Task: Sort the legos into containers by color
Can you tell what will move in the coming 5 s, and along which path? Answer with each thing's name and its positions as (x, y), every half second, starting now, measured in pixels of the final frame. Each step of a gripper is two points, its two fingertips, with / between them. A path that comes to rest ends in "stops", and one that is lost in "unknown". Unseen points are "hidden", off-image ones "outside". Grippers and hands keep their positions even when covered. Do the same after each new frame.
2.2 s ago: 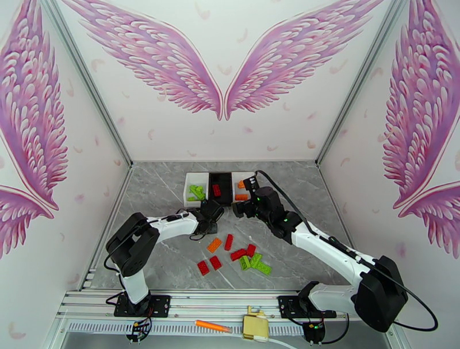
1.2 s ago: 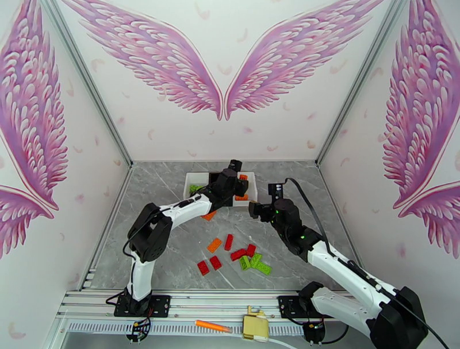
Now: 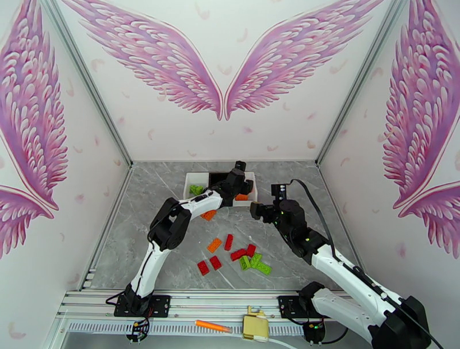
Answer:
left gripper: (239, 179)/(252, 184) (225, 175)/(239, 179) (196, 176)/(213, 177) (182, 178)/(199, 178) (178, 180)/(196, 180) (177, 179)/(195, 180) (175, 181)/(193, 182) (174, 183)/(192, 184) (173, 185)/(192, 186) (191, 190)/(207, 198) (213, 194)/(226, 213)
right gripper: (252, 203)/(270, 201) (235, 216)/(249, 207) (210, 221)/(219, 208) (199, 224)/(207, 210) (201, 226)/(208, 212) (205, 226)/(210, 211) (208, 225)/(210, 210) (209, 221)/(211, 211) (214, 220)/(216, 213) (225, 205)/(230, 200) (238, 187)/(244, 183)

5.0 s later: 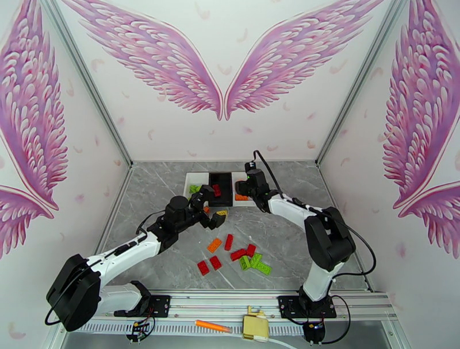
orange lego brick: (205, 212) (205, 212) (205, 212) hidden hidden hidden (215, 188) (231, 179) (240, 174) hidden (238, 187)
left gripper: (213, 194)/(226, 213) (211, 193)/(223, 211) (206, 191)/(216, 208) (203, 200)/(212, 212) (204, 199)/(212, 209) (208, 193)/(215, 201) (212, 186)/(218, 193) (228, 177)/(234, 184) (236, 173)/(243, 179) (221, 176)/(235, 181) (184, 181)/(202, 183)
right gripper: (238, 187)/(244, 183) (233, 187)/(243, 182) (231, 195)/(243, 187) (227, 201)/(239, 192) (228, 204)/(240, 195) (231, 205)/(245, 196) (235, 206)/(249, 197) (242, 205)/(257, 198) (245, 207)/(260, 200) (240, 216)/(249, 205) (226, 239)/(224, 223)

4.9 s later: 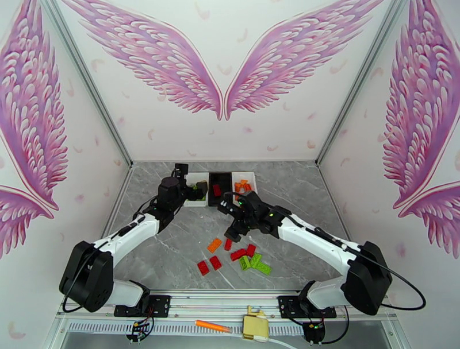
red lego brick: (229, 242) hidden hidden hidden hidden hidden (226, 192) stops
left gripper: (189, 180)/(206, 184) (176, 182)/(195, 183) (174, 182)/(192, 183) (174, 183)/(193, 184) (179, 189)/(198, 192) (189, 200)/(206, 204) (190, 202)/(206, 208) (201, 208)/(214, 218) (216, 221)/(225, 236) (218, 234)/(225, 247) (214, 240)/(221, 249)
right gripper: (228, 235)/(226, 218) (225, 247)/(225, 231) (225, 247)/(228, 236) (226, 239)/(229, 232) (225, 211)/(229, 205) (219, 187)/(225, 183) (215, 186)/(224, 181) (223, 193)/(234, 185) (232, 200)/(243, 191) (234, 203)/(244, 193) (234, 205)/(245, 194)

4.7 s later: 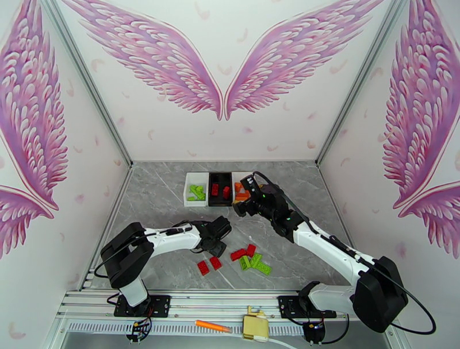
left gripper: (215, 237)/(223, 249) (213, 241)/(219, 248) (223, 218)/(230, 224) (233, 194)/(240, 200) (238, 183)/(245, 189) (238, 181)/(247, 186) (236, 180)/(246, 186) (223, 188)/(236, 197) (215, 201)/(227, 213) (214, 212)/(223, 230) (212, 217)/(221, 235)
right gripper: (234, 203)/(244, 193) (235, 206)/(246, 195) (239, 205)/(252, 194) (243, 203)/(257, 194) (246, 203)/(260, 194) (247, 204)/(262, 195) (250, 207)/(265, 199) (250, 219)/(265, 213) (247, 234)/(260, 231) (245, 247)/(255, 248) (243, 238)/(252, 240)

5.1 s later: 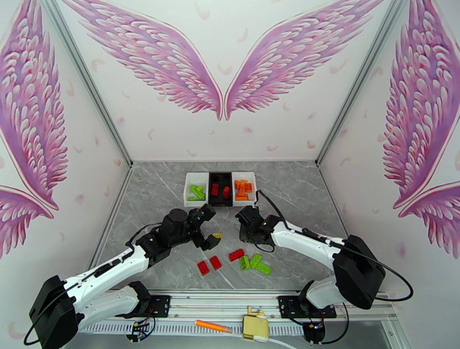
green lego brick: (244, 263) (244, 263) (244, 263) (244, 263) (244, 263) (244, 263) (244, 263) (244, 262) (238, 245) (231, 227) hidden
left gripper: (212, 218)/(221, 236) (203, 217)/(216, 233) (202, 218)/(215, 235) (203, 219)/(215, 237) (206, 224)/(217, 245) (207, 227)/(217, 248) (208, 228)/(217, 250) (207, 228)/(217, 249) (205, 226)/(216, 246) (200, 223)/(213, 242) (195, 220)/(208, 238)
right gripper: (242, 236)/(251, 237) (226, 193)/(234, 192) (221, 190)/(232, 187) (220, 195)/(233, 191) (234, 231)/(247, 225) (236, 250)/(249, 245) (238, 260)/(249, 256) (240, 259)/(249, 258) (235, 243)/(243, 241) (222, 215)/(230, 212) (206, 188)/(213, 185)

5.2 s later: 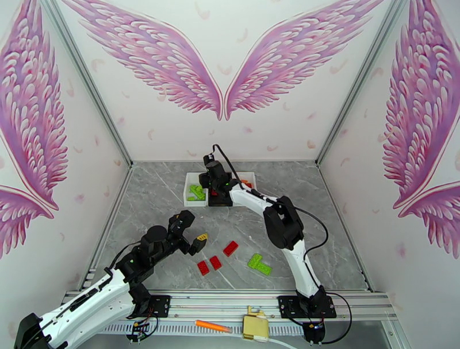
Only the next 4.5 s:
red lego brick: (231, 248) (231, 248) (231, 248) (231, 248) (231, 248) (230, 247) (229, 244) (225, 222) (218, 189) (222, 175)
left gripper: (193, 219)/(207, 236) (193, 218)/(207, 234) (201, 216)/(213, 232) (222, 226)/(230, 243) (230, 236)/(238, 253) (228, 240)/(236, 253) (227, 241)/(233, 250) (222, 219)/(228, 227) (215, 186)/(222, 193) (218, 174)/(227, 179)
right gripper: (201, 179)/(208, 176) (199, 180)/(208, 177) (209, 182)/(223, 179) (234, 195)/(249, 191) (243, 201)/(258, 199) (243, 202)/(258, 199) (243, 202)/(259, 200) (241, 202)/(257, 199) (237, 203)/(253, 199) (228, 205)/(243, 199)

